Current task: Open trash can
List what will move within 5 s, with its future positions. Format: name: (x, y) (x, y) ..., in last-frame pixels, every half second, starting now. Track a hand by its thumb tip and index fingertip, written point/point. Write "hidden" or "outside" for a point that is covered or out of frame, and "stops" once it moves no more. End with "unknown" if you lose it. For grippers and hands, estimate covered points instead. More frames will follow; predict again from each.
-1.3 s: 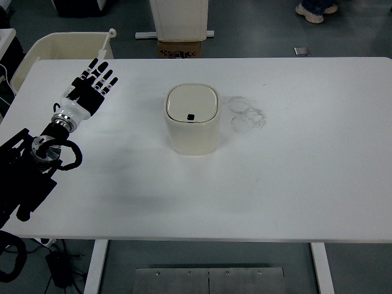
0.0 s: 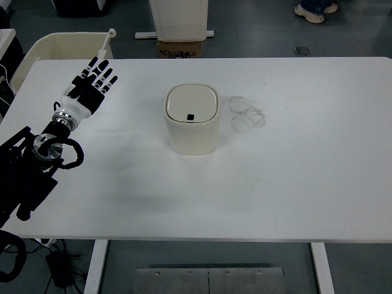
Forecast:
cream trash can lid: (192, 103) (192, 103) (192, 103) (192, 103) (192, 103) (192, 103) (192, 103) (192, 103) (192, 103) (192, 104) (192, 92)
black and white robot hand: (101, 67)/(96, 58) (113, 59)/(105, 48) (126, 54)/(116, 34) (135, 53)/(128, 18) (142, 64)/(143, 18) (150, 93)/(166, 42) (161, 119)/(189, 69) (170, 137)/(206, 91) (175, 150)/(212, 108) (173, 153)/(210, 112) (181, 130)/(214, 84)

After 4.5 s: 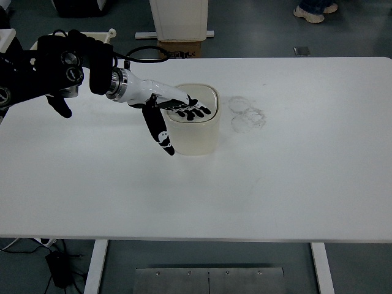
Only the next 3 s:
cream trash can lid: (192, 104) (192, 92) (192, 71) stops
black and white robot hand: (173, 154)/(210, 113) (181, 131)/(214, 86) (191, 69)/(207, 14) (155, 43)/(159, 6) (122, 25)/(117, 3) (99, 32)/(93, 16) (81, 37)/(74, 26)

